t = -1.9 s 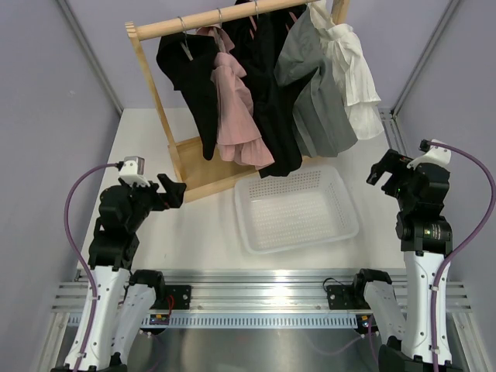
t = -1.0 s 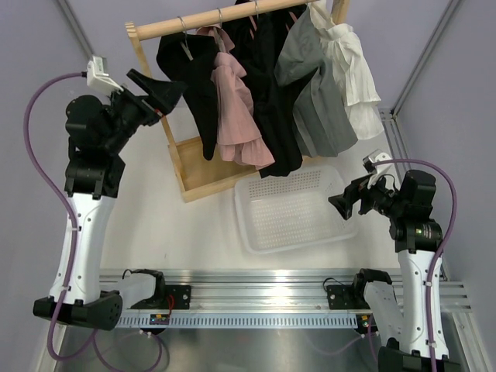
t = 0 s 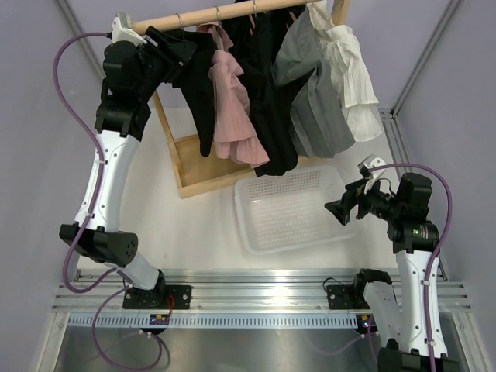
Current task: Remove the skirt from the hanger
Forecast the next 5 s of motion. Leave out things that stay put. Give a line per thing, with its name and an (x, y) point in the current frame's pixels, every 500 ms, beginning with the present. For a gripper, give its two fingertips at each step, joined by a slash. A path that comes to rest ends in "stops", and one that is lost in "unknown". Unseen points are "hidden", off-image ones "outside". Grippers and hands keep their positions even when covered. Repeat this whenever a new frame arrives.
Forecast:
short black skirt: (194, 81) (196, 79) (195, 68) (193, 68) (190, 62) (189, 59) (186, 59) (182, 87) (189, 152) (201, 214) (198, 221)
grey hanger: (184, 46) (186, 45) (190, 41) (186, 41) (185, 39) (183, 38) (181, 39) (177, 75) (186, 145) (196, 200) (195, 209)
pink ruffled skirt: (232, 102) (233, 102) (228, 101) (228, 101) (226, 100) (226, 100) (226, 100) (226, 99) (223, 98) stops
robot's left gripper: (184, 55)/(194, 43) (190, 55)/(199, 44) (192, 53)/(194, 51) (193, 58)/(199, 52) (199, 58)/(200, 57) (197, 59)/(199, 57) (195, 55)/(197, 53) (189, 93)/(191, 92) (192, 160)/(194, 160) (204, 214)/(206, 214) (202, 223)/(203, 223)
robot's right gripper: (326, 204)/(345, 187) (325, 205)/(345, 187) (325, 206)/(345, 187) (325, 206)/(345, 187) (325, 207)/(344, 188) (325, 207)/(344, 188) (325, 208)/(344, 188) (323, 213)/(339, 192) (308, 212)/(317, 186) (236, 201)/(251, 176) (204, 199)/(223, 177)

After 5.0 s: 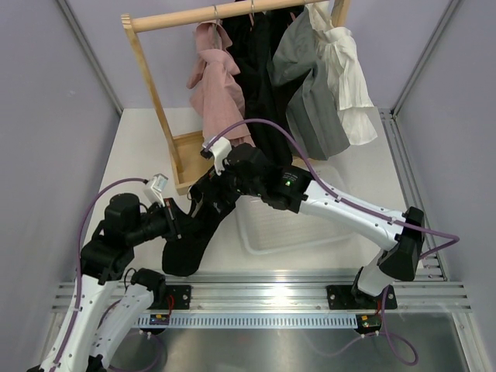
short black skirt: (198, 222) (201, 219) (206, 212) (209, 211) (209, 213) (205, 214) (203, 214) (204, 212) (203, 213) (198, 217) (201, 217)
pink ruffled skirt: (221, 96) (220, 94) (220, 91) (219, 89) (218, 87) (216, 83) (215, 80) (215, 79) (216, 79) (216, 78) (212, 73)
robot's left gripper: (202, 223)/(203, 223) (202, 224)/(204, 224) (201, 223)/(202, 224) (201, 227)/(202, 227) (205, 229)/(206, 229) (198, 232)/(199, 232) (192, 230)/(194, 231) (197, 232)/(198, 232) (198, 229)/(199, 229) (194, 231)/(195, 231) (197, 235)/(198, 236)
robot's right gripper: (204, 199)/(223, 178) (209, 198)/(219, 185) (224, 154)/(224, 154) (226, 157)/(226, 157) (207, 147)/(207, 147) (215, 150)/(215, 150) (224, 148)/(224, 148) (219, 145)/(219, 145) (213, 143)/(213, 143) (210, 153)/(210, 153) (211, 157)/(211, 157)

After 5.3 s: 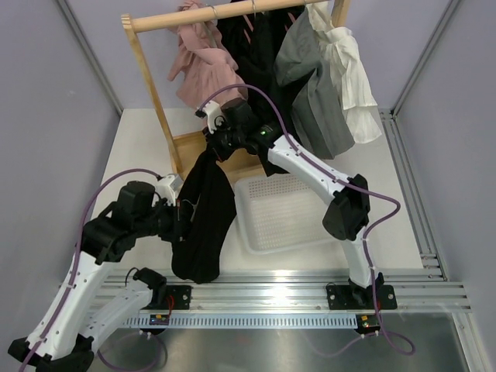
short black skirt: (204, 216) (197, 221) (191, 226) (191, 225) (217, 206) (237, 202) (237, 210) (236, 212) (237, 214) stops
grey hanger: (195, 205) (191, 203) (188, 203) (187, 200) (215, 187) (235, 186) (232, 194) (232, 196) (231, 199) (229, 203) (226, 203)
white plastic basket: (295, 209) (295, 209) (295, 209) (295, 209) (302, 207) (309, 204) stops
robot's left gripper: (198, 232)/(199, 232) (190, 229)/(191, 229) (184, 225)/(185, 225) (178, 224)/(180, 224) (175, 231)/(176, 232) (193, 235)/(200, 236) (205, 221)/(223, 217) (209, 199)/(225, 194) (224, 194)/(234, 192) (228, 188)/(238, 187) (230, 186)/(232, 186)
robot's right gripper: (208, 155)/(208, 155) (220, 164)/(220, 164) (222, 170)/(222, 170) (225, 167)/(225, 167) (240, 159)/(240, 159) (256, 155)/(256, 155) (251, 162)/(251, 162) (249, 163)/(249, 163) (245, 164)/(245, 164) (240, 167)/(240, 167) (239, 167)/(239, 167)

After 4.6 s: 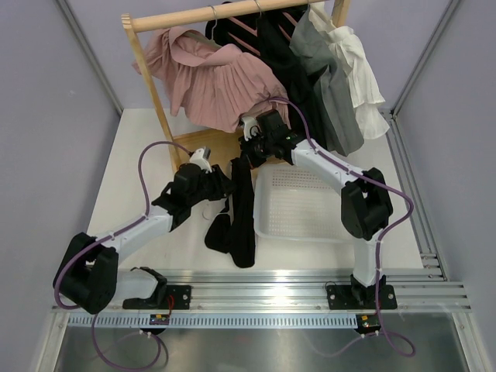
short black skirt: (237, 217) (234, 216) (231, 215) (229, 215) (222, 220) (220, 223) (218, 219) (218, 219) (220, 221) stops
grey hanger: (229, 204) (225, 203) (221, 202) (217, 202) (204, 194) (200, 185) (190, 180) (182, 178) (172, 179) (188, 191) (191, 197)
pink ruffled skirt: (209, 79) (209, 79) (209, 79) (209, 78) (216, 83) (221, 89) stops
robot's left gripper: (230, 186)/(237, 185) (232, 186)/(232, 186) (219, 185)/(219, 185) (212, 186)/(212, 186) (198, 178)/(198, 178) (183, 163)/(184, 163) (170, 162)/(170, 161) (166, 163)/(166, 162) (146, 163)/(146, 162) (162, 172)/(163, 172) (166, 178)/(166, 178)
robot's right gripper: (240, 166)/(240, 166) (240, 167)/(240, 167) (242, 163)/(242, 163) (250, 164)/(250, 164) (232, 192)/(232, 192) (237, 216)/(238, 209) (247, 232)/(239, 213) (235, 220)/(234, 217) (244, 231)/(243, 228) (236, 222)/(233, 205) (209, 231)/(215, 220)

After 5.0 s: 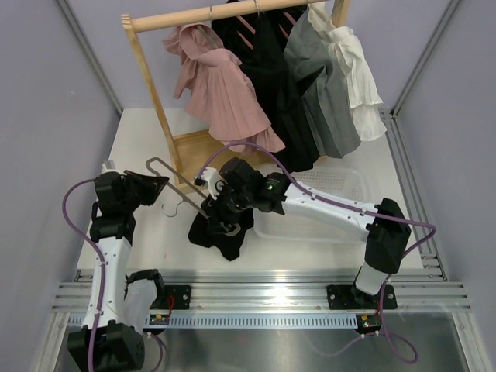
grey hanger: (191, 197) (191, 198) (190, 196) (190, 195) (195, 164) (200, 127) (196, 98) (182, 80) (182, 57) (186, 50) (187, 49)
pink ruffled skirt: (222, 90) (222, 90) (222, 90) (222, 90) (222, 90) (222, 90) (222, 90) (222, 90) (221, 89) (220, 81) (220, 75)
robot's left gripper: (166, 178)/(166, 178) (167, 178)/(167, 178) (168, 177)/(168, 176) (168, 175)/(168, 175) (155, 170)/(160, 151) (124, 167)/(136, 149) (136, 193)/(150, 174) (142, 195)/(154, 177) (146, 198)/(157, 180) stops
robot's right gripper: (209, 231)/(215, 220) (209, 232)/(215, 223) (219, 235)/(224, 224) (224, 233)/(225, 230) (232, 231)/(233, 228) (234, 196)/(235, 193) (218, 166)/(220, 165) (188, 130)/(191, 129) (177, 109)/(179, 109) (180, 92)/(182, 92) (181, 92)/(183, 93)

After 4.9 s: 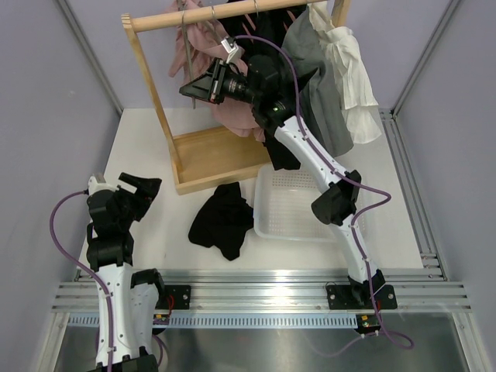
short black skirt: (222, 222) (222, 222) (222, 222) (222, 222) (222, 222) (222, 222) (223, 221) (216, 209) (241, 199) (288, 204) (296, 209)
grey hanger: (188, 49) (185, 53) (192, 58) (196, 61) stops
pink ruffled skirt: (221, 74) (216, 82) (223, 90) stops
robot's left gripper: (148, 197)/(159, 179) (149, 195)/(160, 178) (153, 193)/(164, 176) (155, 191)/(166, 175) (168, 188)/(180, 176) (201, 213)/(222, 208) (212, 224)/(230, 224) (213, 220)/(214, 220) (227, 186)/(227, 186) (293, 188)/(294, 188) (295, 203)/(315, 209)
robot's right gripper: (181, 91)/(183, 92) (184, 97)/(190, 99) (197, 111)/(206, 103) (210, 118)/(226, 102) (228, 131)/(244, 105) (271, 209)/(267, 175) (300, 219)/(302, 187) (307, 216)/(313, 187) (316, 205)/(327, 180) (324, 199)/(338, 175) (326, 198)/(341, 174)

